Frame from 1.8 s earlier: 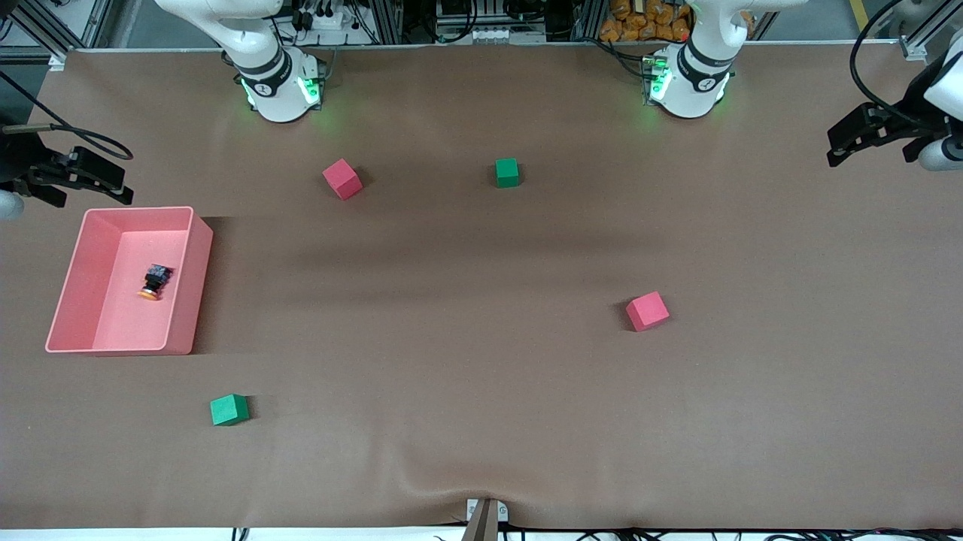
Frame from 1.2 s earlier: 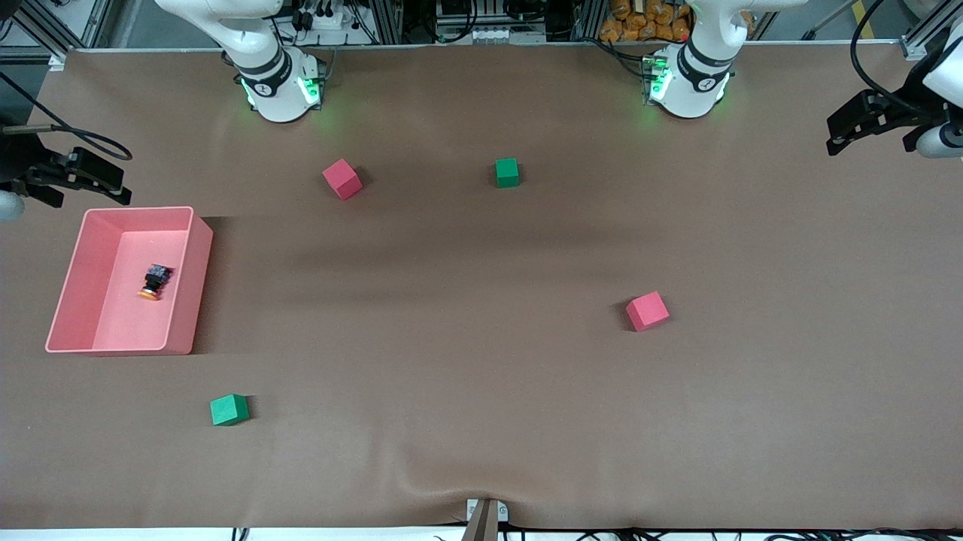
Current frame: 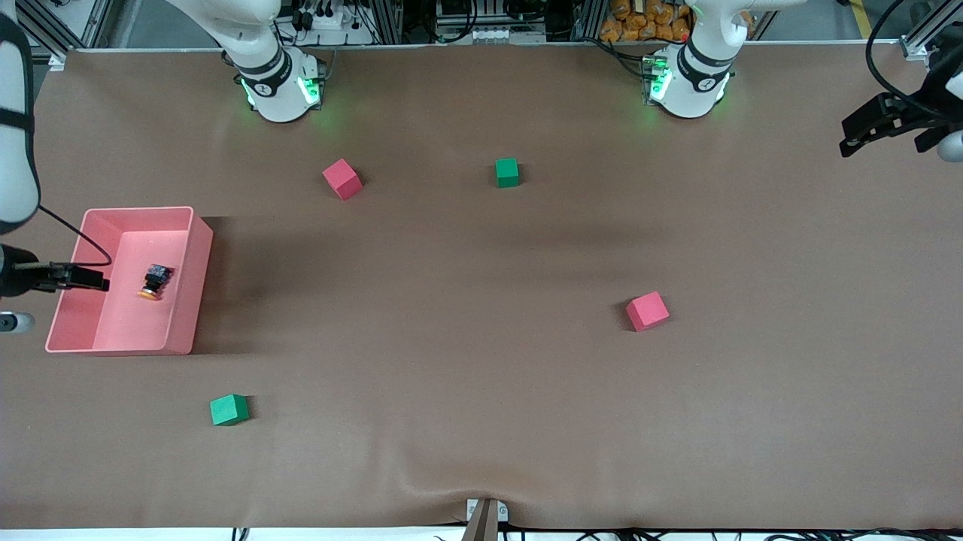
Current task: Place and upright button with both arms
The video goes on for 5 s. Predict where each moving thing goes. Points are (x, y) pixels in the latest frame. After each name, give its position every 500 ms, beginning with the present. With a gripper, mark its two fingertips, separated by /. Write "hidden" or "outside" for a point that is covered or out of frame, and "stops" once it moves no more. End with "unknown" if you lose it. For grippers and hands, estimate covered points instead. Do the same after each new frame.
black push button with orange cap: (155, 281) (155, 281) (155, 281) (155, 281) (156, 280) (139, 280) (119, 280) (210, 282) (360, 285) (465, 286) (502, 284)
robot's left gripper: (845, 152)/(915, 146) (848, 153)/(917, 147) (848, 153)/(917, 147) (846, 153)/(915, 147) (843, 152)/(913, 147) (842, 153)/(911, 148) (839, 156)/(907, 151) (813, 163)/(880, 161) (743, 200)/(803, 206) (655, 239)/(709, 242) (618, 262)/(665, 264)
robot's right gripper: (55, 286)/(104, 285) (86, 298)/(127, 297) (113, 301)/(151, 298) (126, 293)/(162, 292) (140, 296)/(160, 295) (136, 298)/(151, 296) (93, 299)/(110, 297) (177, 306)/(196, 305) (342, 317)/(361, 314) (457, 309)/(474, 306) (484, 299)/(500, 296)

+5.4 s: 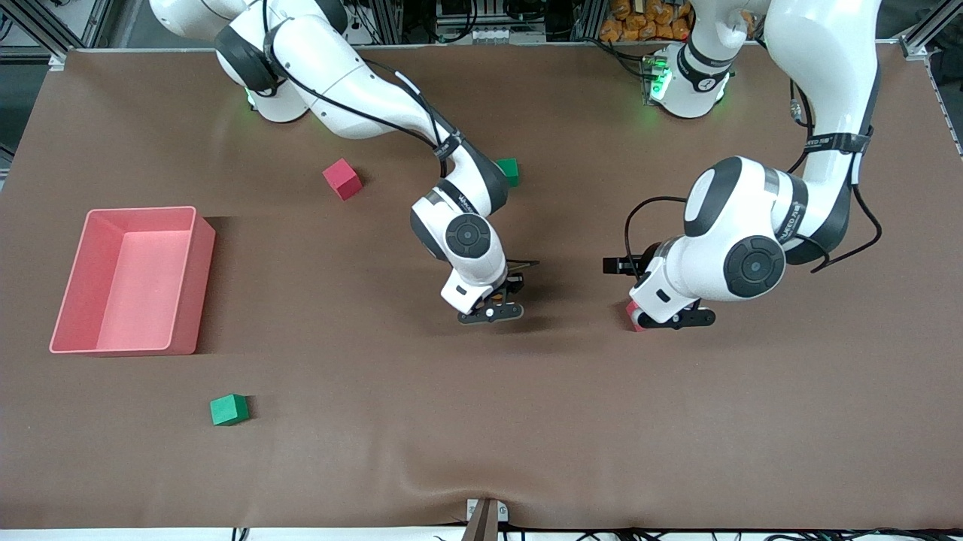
robot's left gripper: (612, 266)/(657, 264) (602, 265)/(647, 263) (554, 268)/(598, 270) (499, 265)/(541, 270) (475, 261)/(515, 268) (477, 269)/(513, 276) (479, 270)/(511, 276) (485, 272)/(510, 277) (489, 272)/(505, 276) (488, 275)/(504, 278) (473, 286)/(490, 284)
robot's right gripper: (486, 297)/(504, 294) (468, 314)/(507, 310) (388, 359)/(431, 365) (240, 366)/(284, 381) (119, 314)/(169, 328) (95, 243)/(148, 255) (91, 235)/(148, 243) (69, 229)/(131, 231) (72, 215)/(134, 215) (66, 206)/(129, 206) (65, 206)/(129, 206)

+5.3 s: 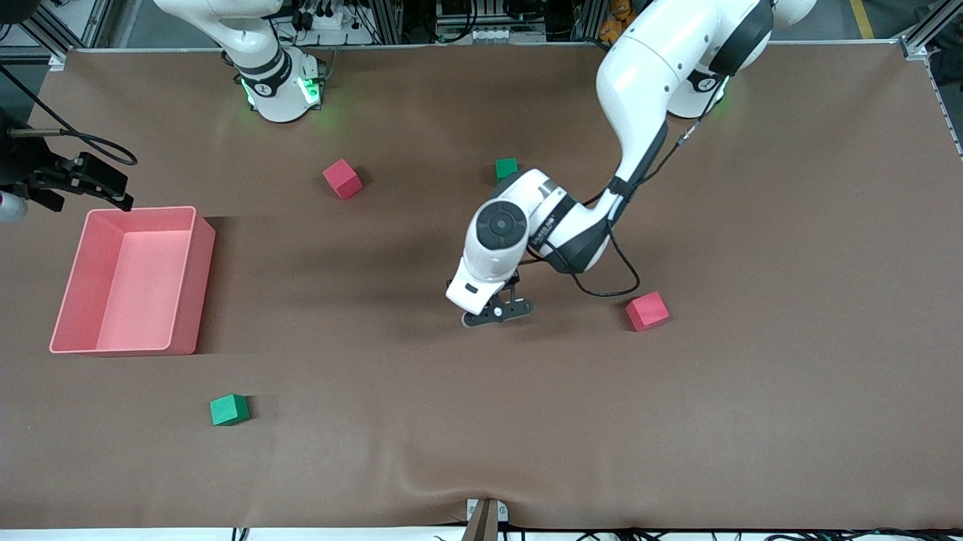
robot's left gripper: (469, 296)/(487, 292) (460, 305)/(477, 299) (456, 313)/(472, 306) (452, 315)/(469, 311) (456, 316)/(473, 313) (458, 316)/(475, 314) (460, 319)/(477, 317) (459, 319)/(479, 317) (438, 308)/(477, 302) (404, 262)/(443, 250) (423, 237)/(468, 220)

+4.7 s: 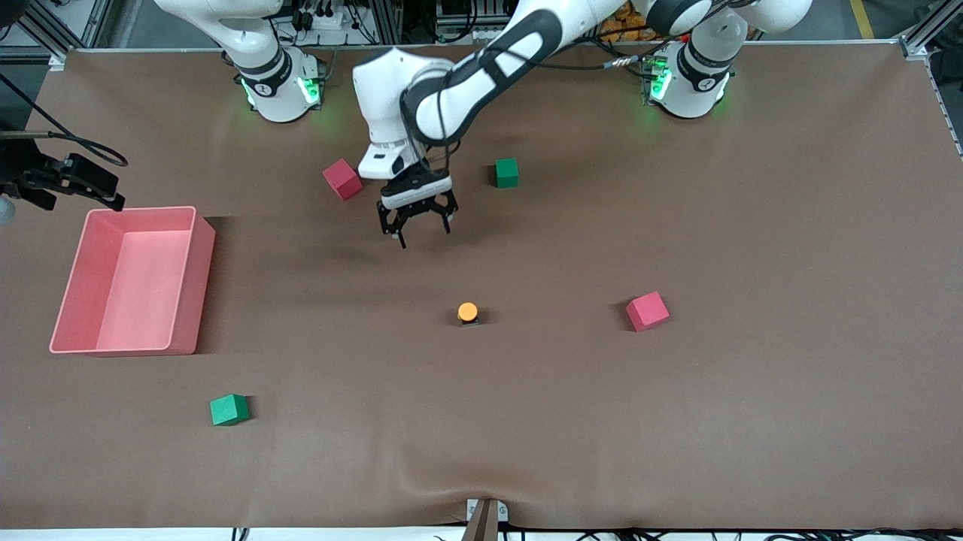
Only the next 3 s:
robot's left gripper: (405, 246)/(446, 232) (445, 245)/(494, 228) (596, 241)/(657, 227) (728, 232)/(796, 227) (778, 218)/(842, 214) (788, 209)/(853, 206) (811, 199)/(875, 194)

